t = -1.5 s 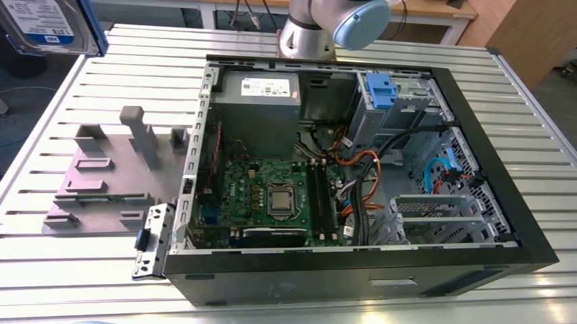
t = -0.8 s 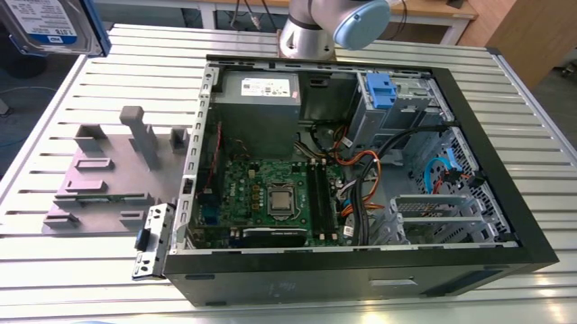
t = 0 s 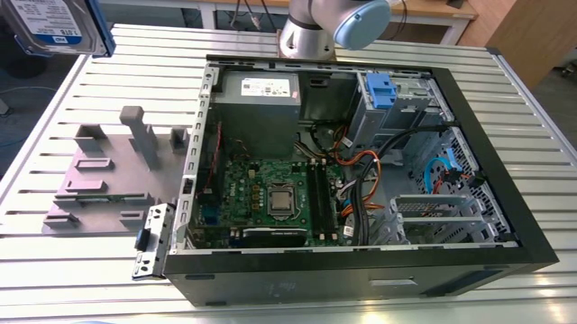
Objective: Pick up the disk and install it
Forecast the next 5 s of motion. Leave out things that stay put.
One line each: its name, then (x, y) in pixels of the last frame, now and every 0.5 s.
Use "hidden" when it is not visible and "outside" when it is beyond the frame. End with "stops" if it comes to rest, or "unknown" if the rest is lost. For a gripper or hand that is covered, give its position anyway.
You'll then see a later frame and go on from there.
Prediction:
hard disk in blue caddy: (57, 26) (59, 26) (61, 26) (63, 26) (66, 27) (68, 27) (70, 27) (72, 27) (74, 27) stops

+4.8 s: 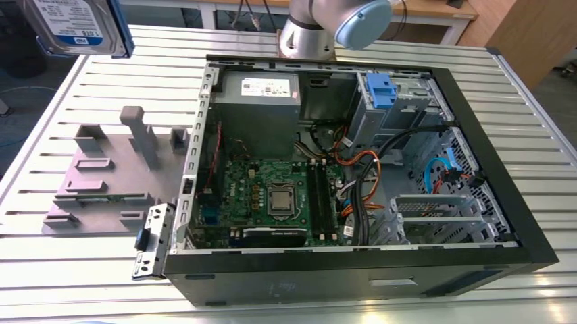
hard disk in blue caddy: (78, 27) (79, 27) (81, 27) (83, 27) (86, 27) (88, 27) (90, 27) (93, 27) (95, 27) (98, 27) (100, 28)

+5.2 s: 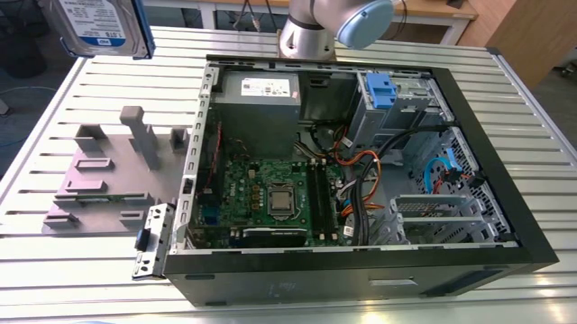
hard disk in blue caddy: (101, 28) (104, 28) (106, 28) (108, 28) (110, 28) (112, 28) (115, 28) (117, 28) (119, 28) stops

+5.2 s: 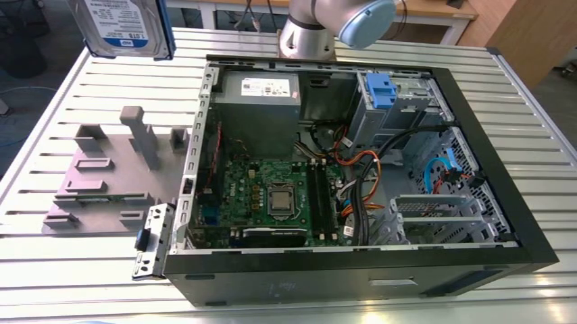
hard disk in blue caddy: (124, 28) (126, 28) (128, 29) (131, 29) (134, 29) (136, 29) (138, 29) (142, 29) (144, 29) (146, 29) (149, 29)

